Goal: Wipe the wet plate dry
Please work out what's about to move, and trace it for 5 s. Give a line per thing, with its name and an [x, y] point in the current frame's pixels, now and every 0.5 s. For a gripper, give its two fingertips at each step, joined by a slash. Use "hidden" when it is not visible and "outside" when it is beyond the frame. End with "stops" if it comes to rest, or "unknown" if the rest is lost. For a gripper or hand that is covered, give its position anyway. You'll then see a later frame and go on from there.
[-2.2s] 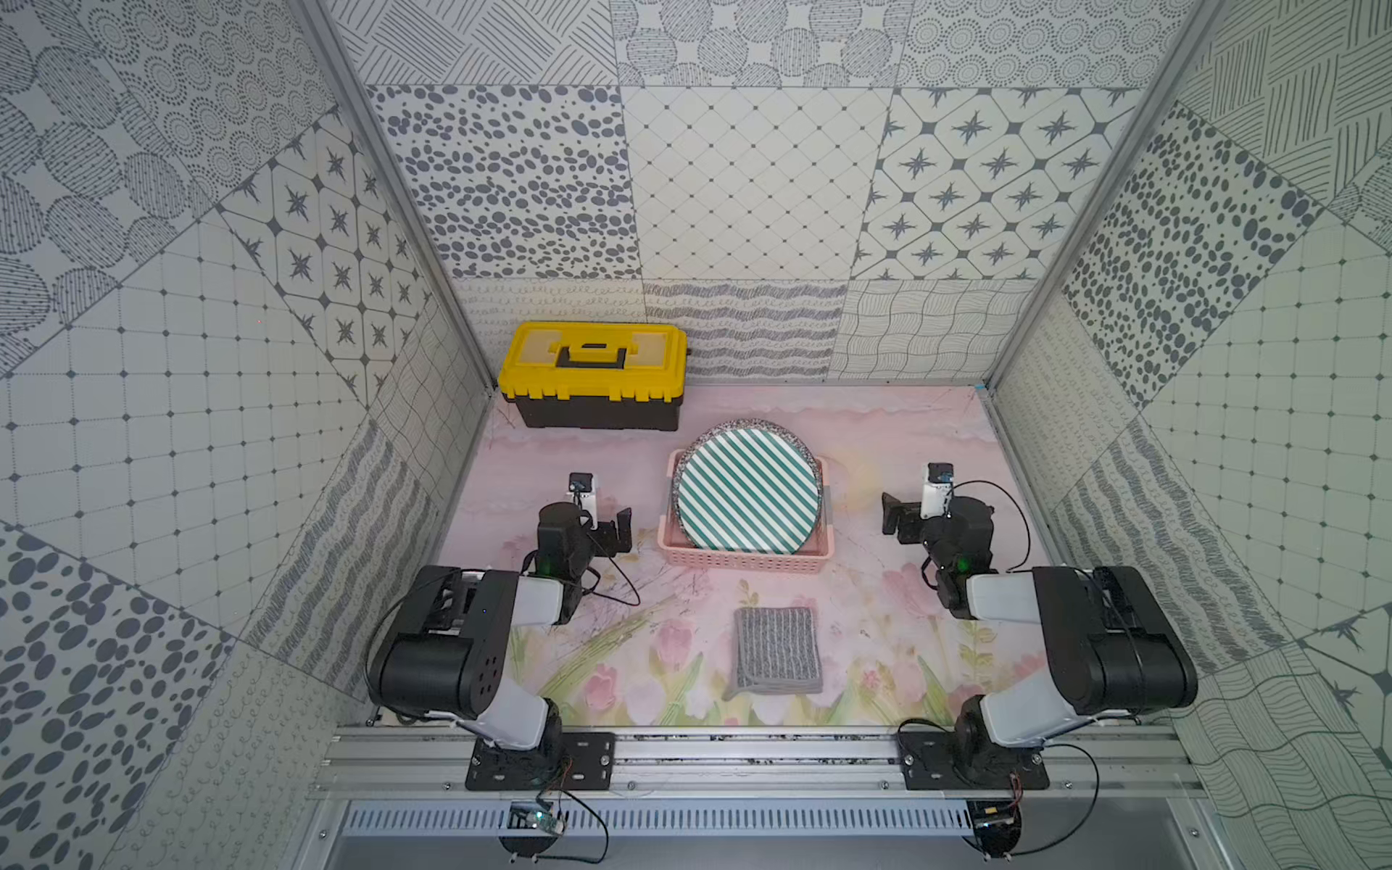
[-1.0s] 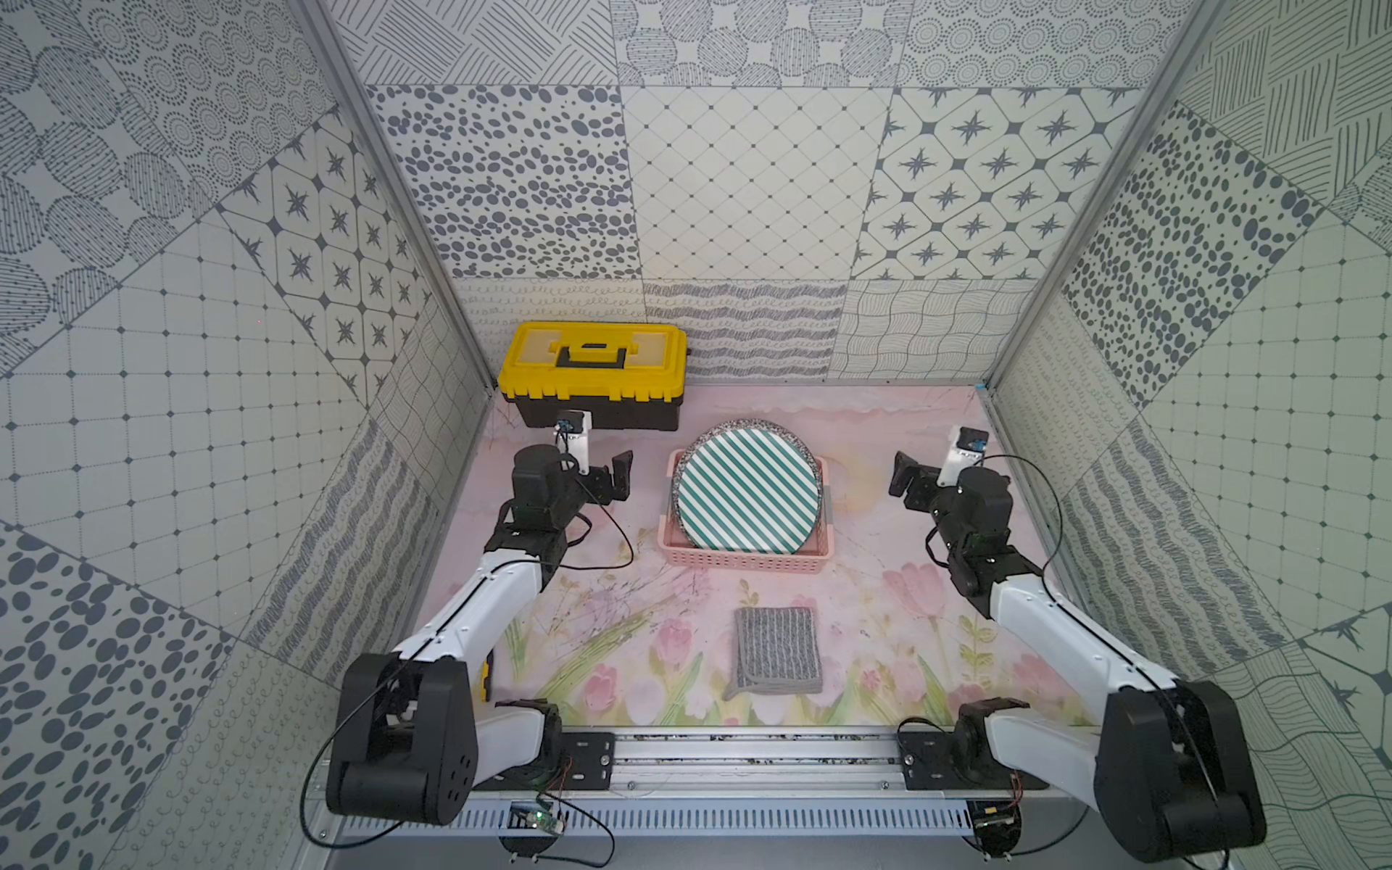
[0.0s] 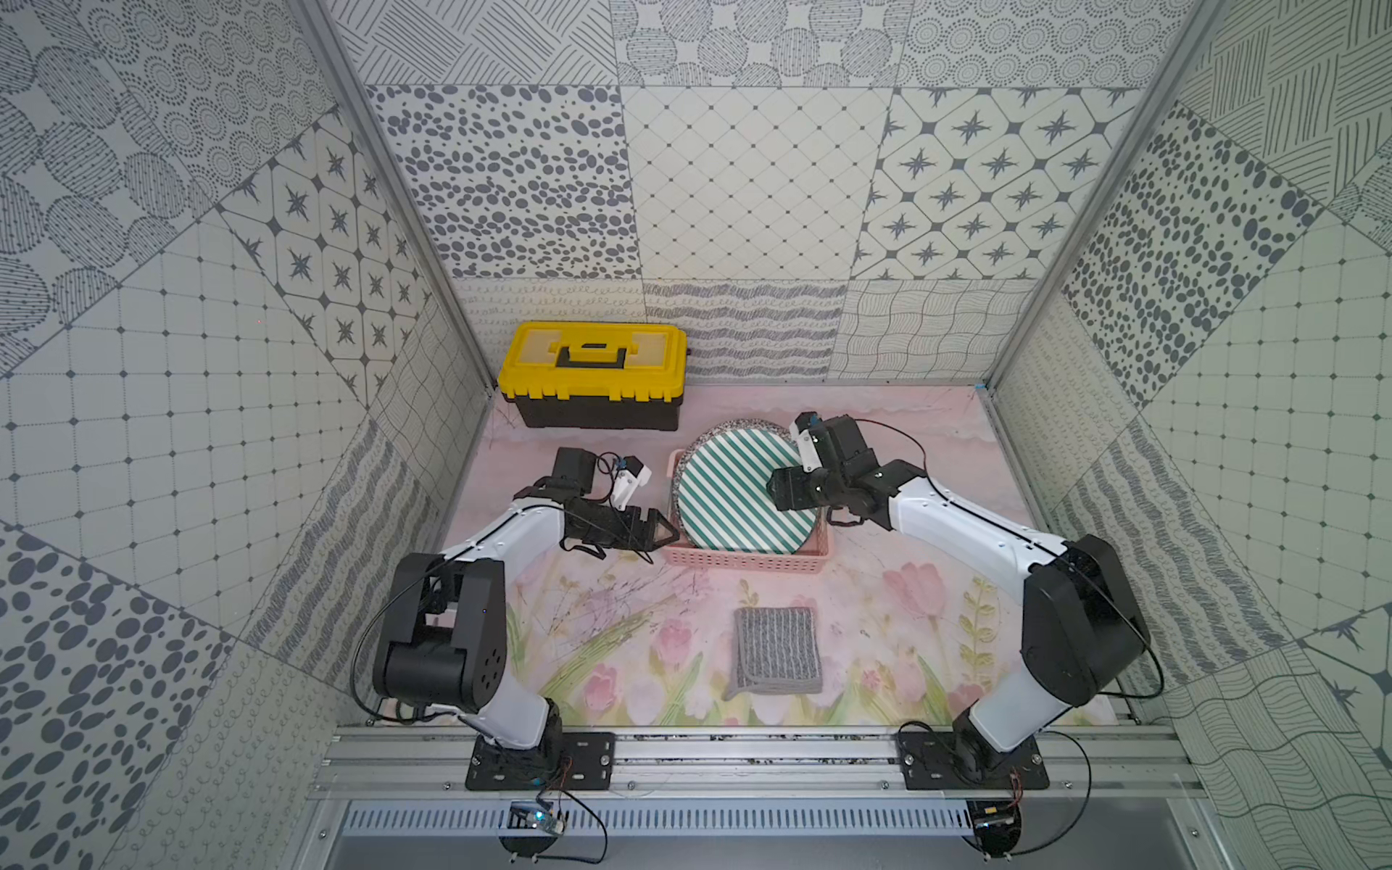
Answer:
green and white striped plate: [746, 492] [746, 492] [746, 492] [745, 491] [742, 490] [740, 490] [736, 488] [731, 485] [725, 480] [719, 475] [714, 485]
left gripper: [679, 531]/[659, 552] [690, 536]/[668, 553] [693, 535]/[671, 551] [694, 534]/[674, 548] [694, 533]/[678, 544] [694, 531]/[681, 541] [696, 530]/[687, 537] [695, 522]/[689, 529] [688, 506]/[682, 513] [680, 490]/[676, 497] [673, 499]/[669, 506]
right gripper: [770, 474]/[774, 507] [786, 463]/[789, 493] [786, 466]/[790, 495] [783, 472]/[788, 499] [779, 477]/[786, 500] [776, 481]/[784, 502] [772, 482]/[781, 499] [768, 484]/[777, 499] [762, 492]/[773, 506] [756, 501]/[769, 514] [752, 540]/[766, 560]

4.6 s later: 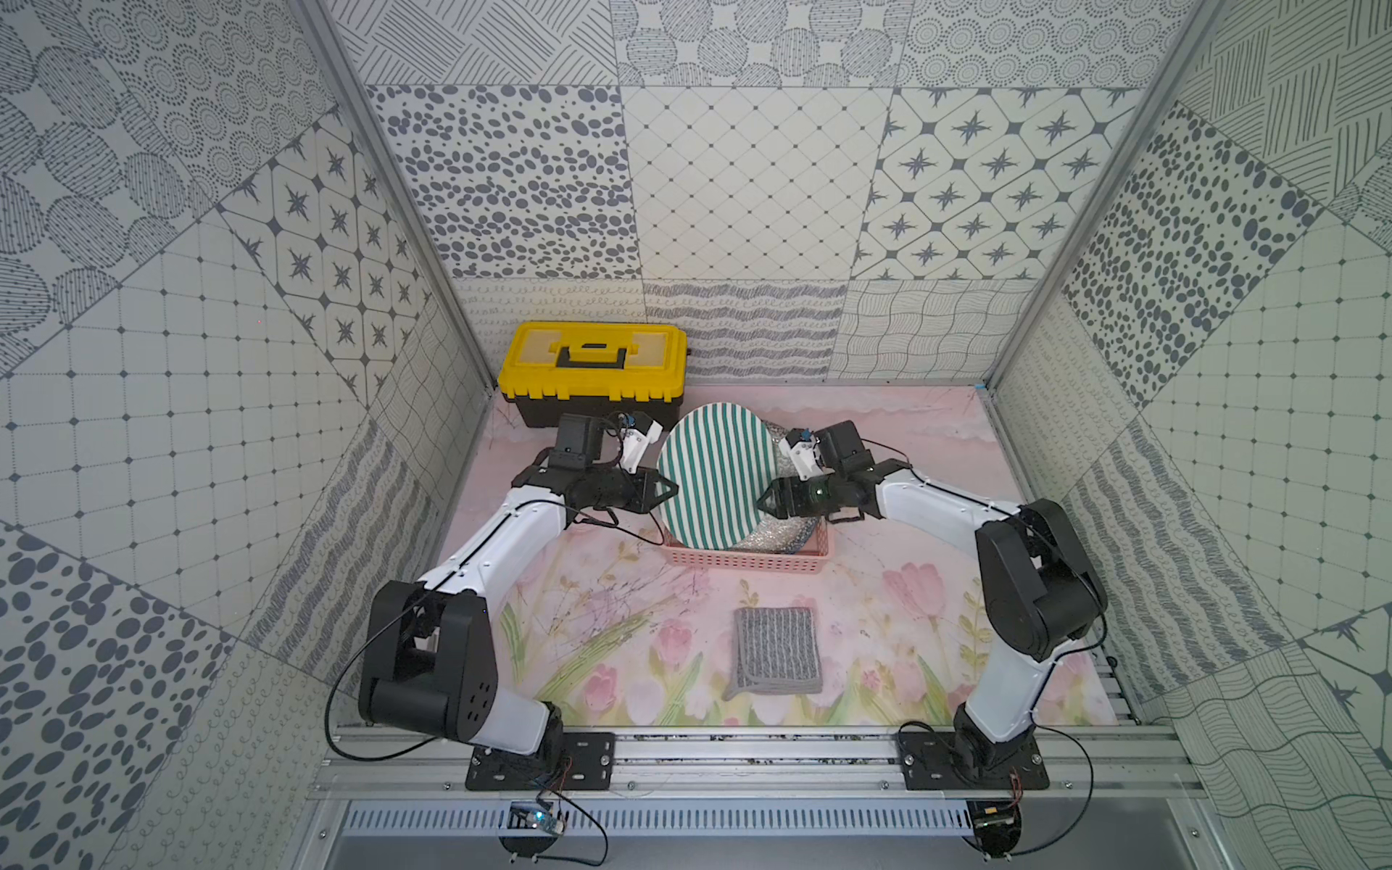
green and white striped plate: [718, 474] [713, 488] [708, 502] [705, 513] [707, 519] [709, 531] [708, 535] [707, 531] [709, 518] [711, 501] [716, 495]
grey striped cloth: [776, 650] [776, 650] [776, 650] [777, 642] [762, 557] [703, 490] [695, 477] [734, 478] [736, 492] [728, 510] [763, 510]
left gripper: [679, 487]/[674, 494] [672, 502]/[668, 508] [665, 517]/[662, 523] [659, 529]/[657, 535] [663, 532]/[661, 539] [664, 540]/[662, 547] [662, 542]/[660, 549] [659, 540]/[657, 546] [660, 529]/[658, 536] [661, 516]/[659, 522] [664, 511]/[662, 517]
right gripper: [755, 502]/[768, 515] [751, 549]/[765, 571] [747, 596]/[763, 627] [754, 630]/[769, 663] [770, 567]/[776, 581] [716, 505]/[720, 514] [703, 492]/[707, 500] [739, 495]/[743, 504] [740, 508]/[744, 517] [732, 523]/[737, 532] [770, 521]/[773, 531]

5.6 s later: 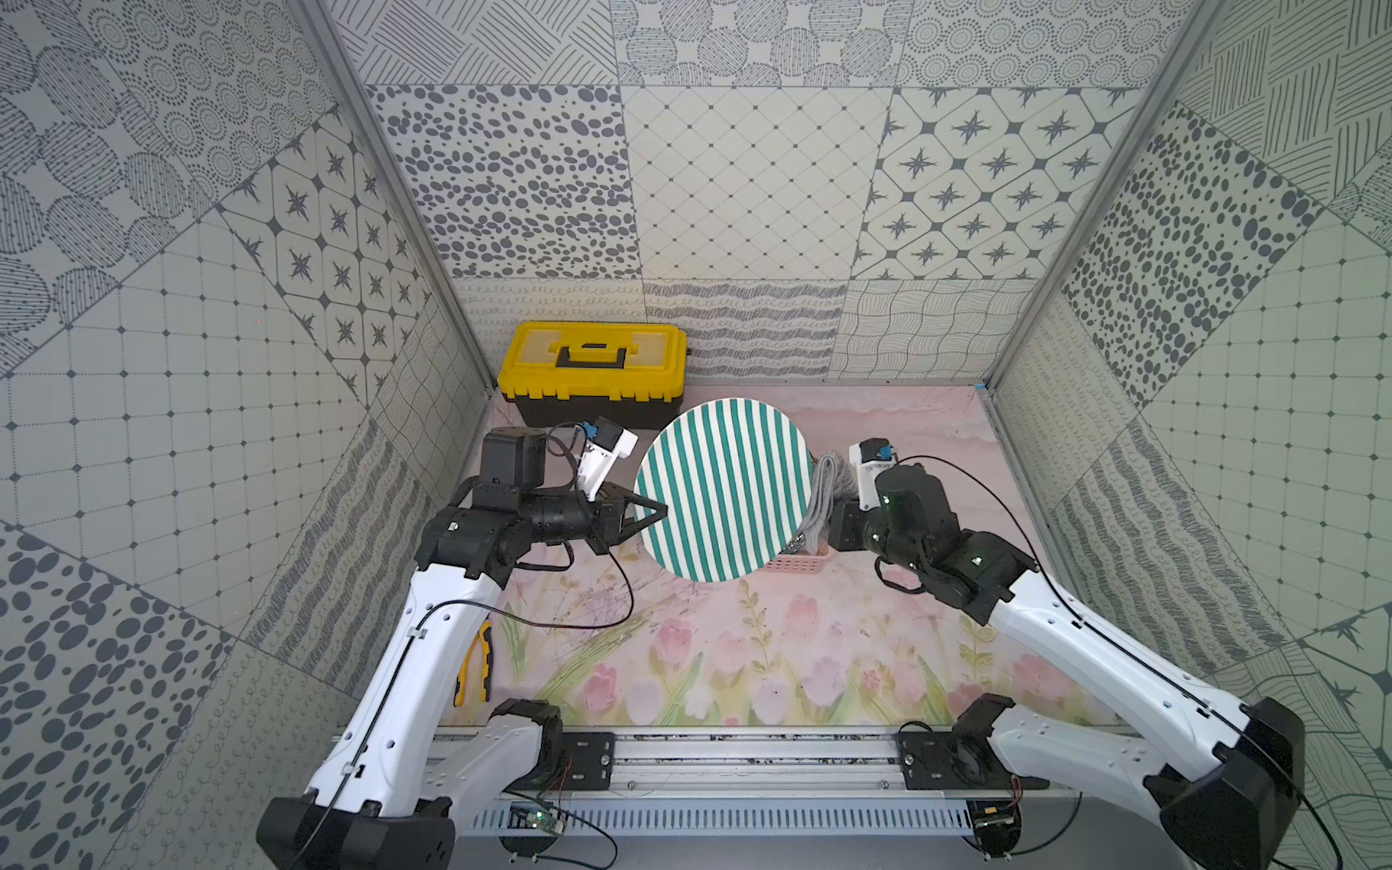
green and white striped plate: [722, 489] [734, 534] [739, 563] [733, 563] [733, 561] [731, 559] [729, 544] [736, 527] [737, 507] [741, 485] [742, 476]
grey striped cloth: [818, 505] [750, 457] [679, 459] [689, 468] [768, 463] [792, 485] [800, 511] [813, 524] [810, 533] [781, 556] [740, 570]
left gripper: [668, 507]/[666, 513] [677, 542]/[674, 547] [681, 563]/[676, 568] [676, 561]/[674, 565] [676, 557]/[674, 561] [676, 555]/[674, 559] [674, 539]/[672, 546] [680, 523]/[678, 530] [682, 501]/[680, 507] [686, 482]/[684, 489] [687, 476]/[685, 482]
right gripper: [829, 513]/[831, 524] [758, 464]/[760, 474] [694, 468]/[696, 476] [709, 476]/[711, 485] [776, 478]/[779, 485] [800, 496]/[803, 502] [816, 507]/[818, 513] [823, 519]/[825, 526] [814, 538]/[816, 544] [790, 561]/[793, 567] [746, 573]/[748, 579]

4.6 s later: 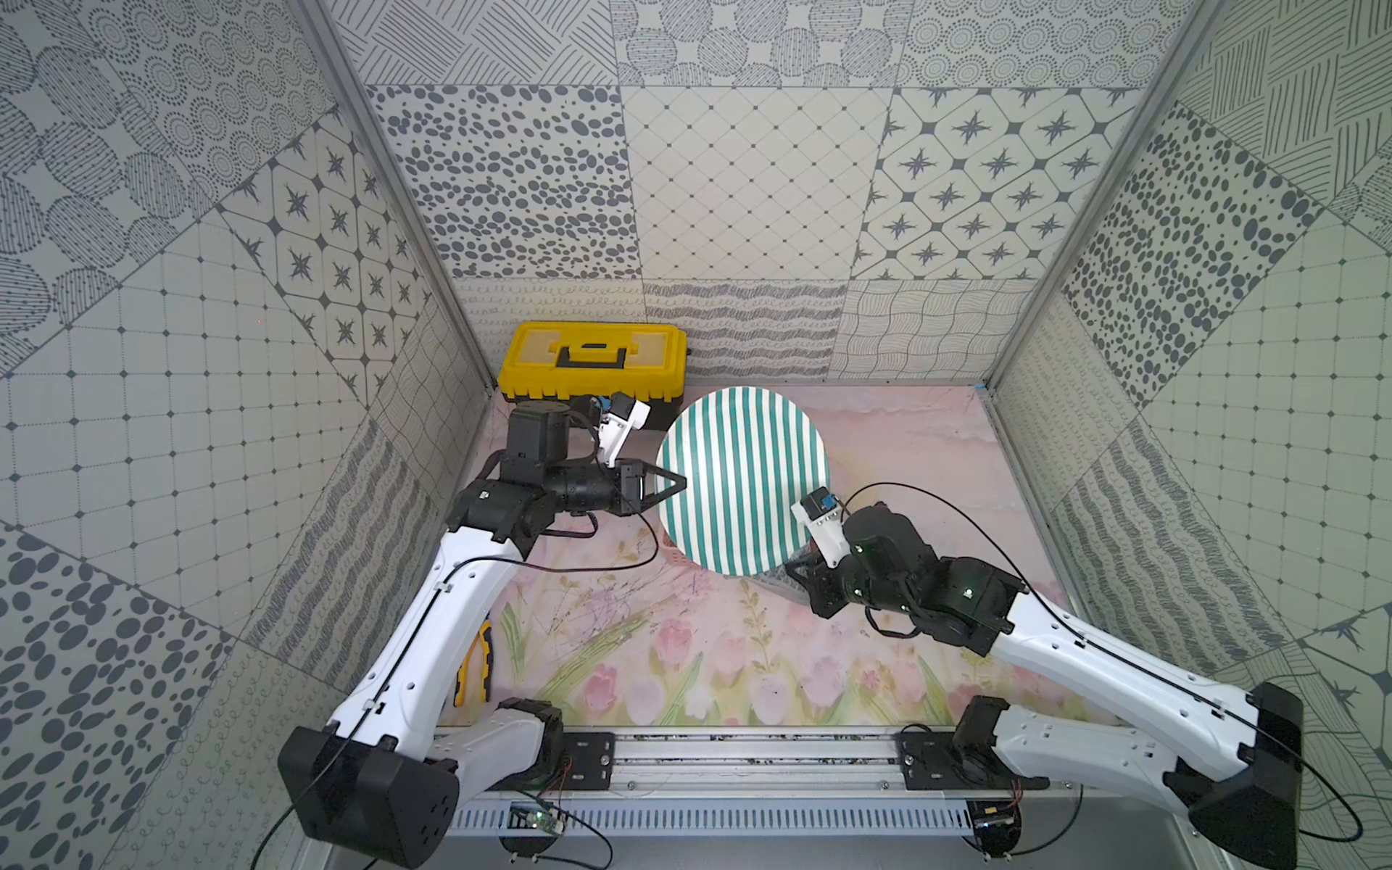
green and white striped plate: [742, 481] [742, 475] [742, 461] [744, 461] [724, 472] [721, 474] [722, 475] [731, 478] [748, 496] [763, 465] [913, 431]
grey striped cloth: [774, 561] [731, 572] [692, 552] [663, 529] [787, 500] [811, 605] [799, 649] stops
right gripper: [785, 565]/[787, 572] [736, 575]/[738, 581] [685, 552]/[687, 559] [666, 531]/[668, 537] [800, 524]/[803, 531] [818, 617]/[821, 627] [802, 628]/[812, 657] [807, 561]/[822, 585] [811, 533]/[816, 546] [831, 496]/[833, 502] [938, 468]/[941, 475]

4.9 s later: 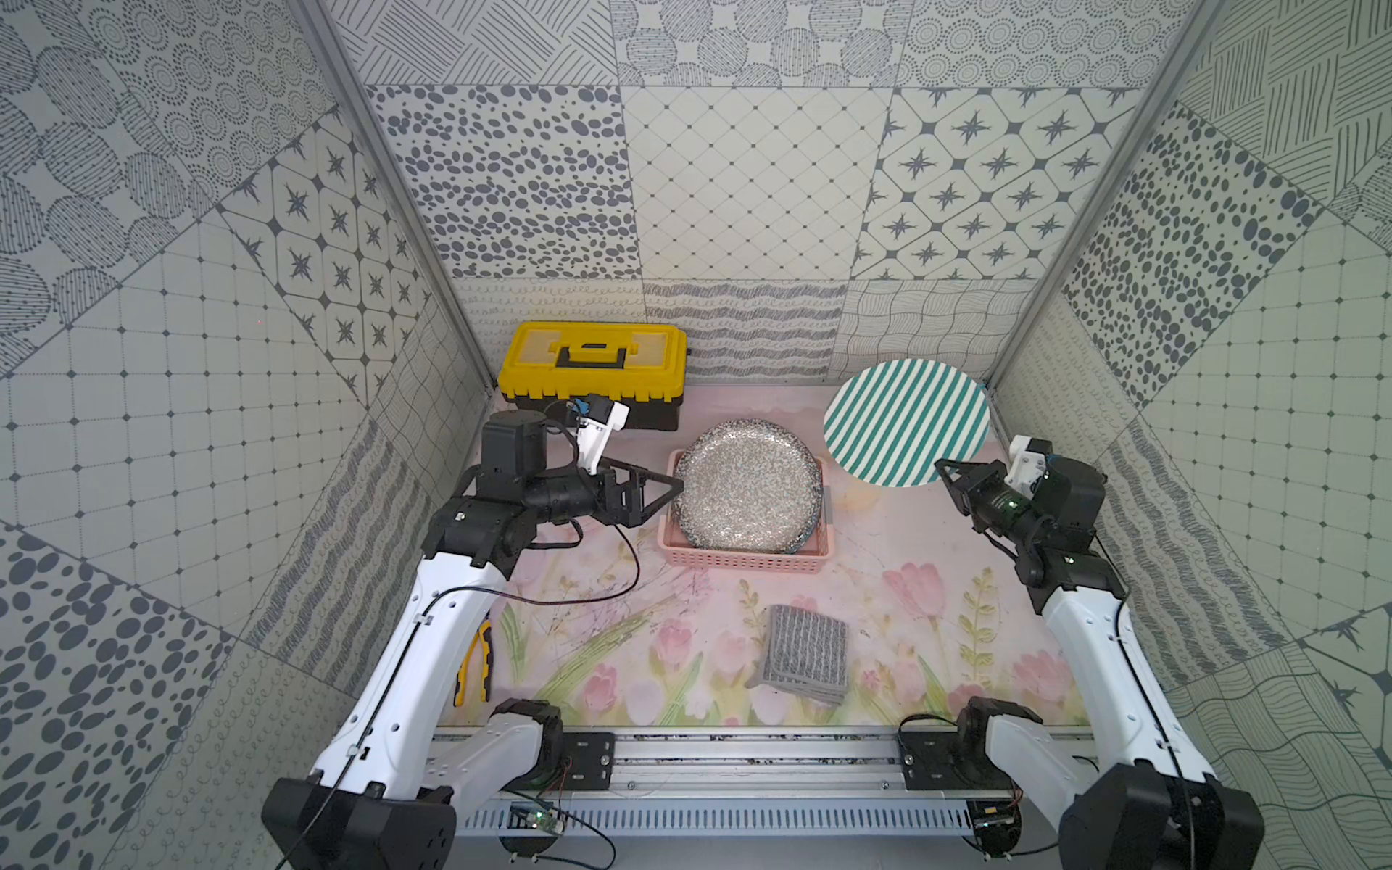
green and white striped plate: [907, 422] [935, 468] [929, 452] [923, 458] stops
left gripper: [683, 481]/[676, 496] [683, 500]/[674, 513] [683, 500]/[674, 513] [683, 502]/[674, 515] [678, 499]/[666, 517] [683, 522]/[670, 544] stops
right gripper: [935, 461]/[937, 468] [950, 498]/[955, 507] [948, 478]/[953, 489] [948, 469]/[958, 498] [841, 450]/[853, 472] [791, 446]/[806, 465] [787, 456]/[799, 473] [789, 466]/[797, 481] [786, 471]/[793, 483] [775, 479]/[780, 486] [772, 479]/[775, 485]

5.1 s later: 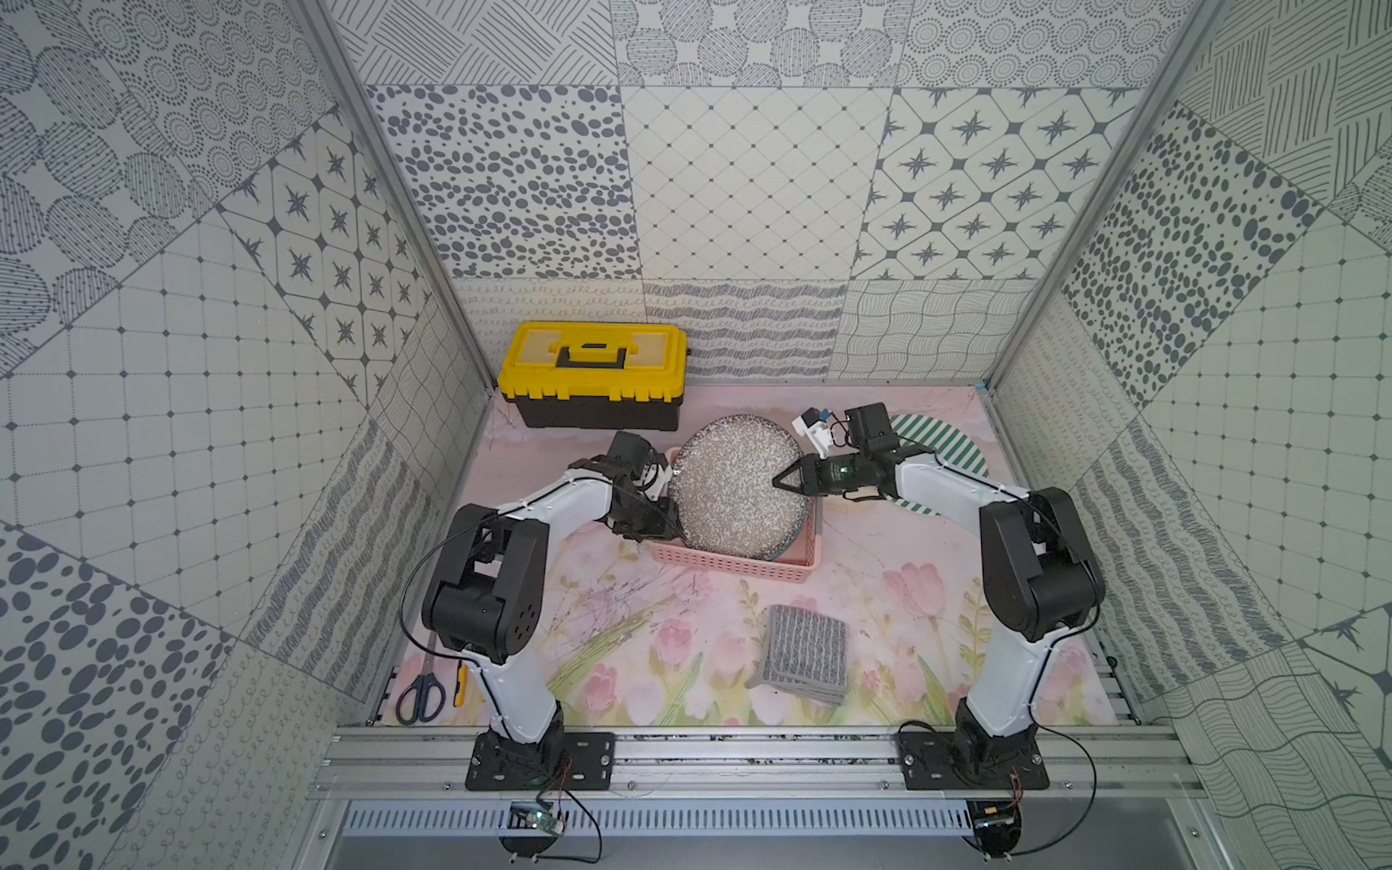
speckled grey plate: [739, 487] [750, 465] [742, 484] [727, 510] [720, 517] [717, 520] stops
grey striped cloth: [803, 652] [803, 652] [803, 652] [803, 652] [803, 652] [803, 652] [803, 652] [803, 652] [803, 655] [807, 618] [759, 531]
left gripper: [681, 529]/[672, 546] [673, 491]/[664, 510] [676, 483]/[670, 496] [679, 495]/[676, 502] [677, 504]/[675, 510] [674, 509]/[671, 515] stops
right gripper: [772, 478]/[774, 485] [788, 457]/[790, 463] [783, 474]/[786, 481] [770, 495]/[772, 502] [770, 520]/[776, 531] [778, 558]/[790, 575] [786, 595]/[804, 620] [782, 629]/[798, 667] [783, 648]/[796, 670] [816, 620]/[820, 629] [772, 531]/[777, 540]

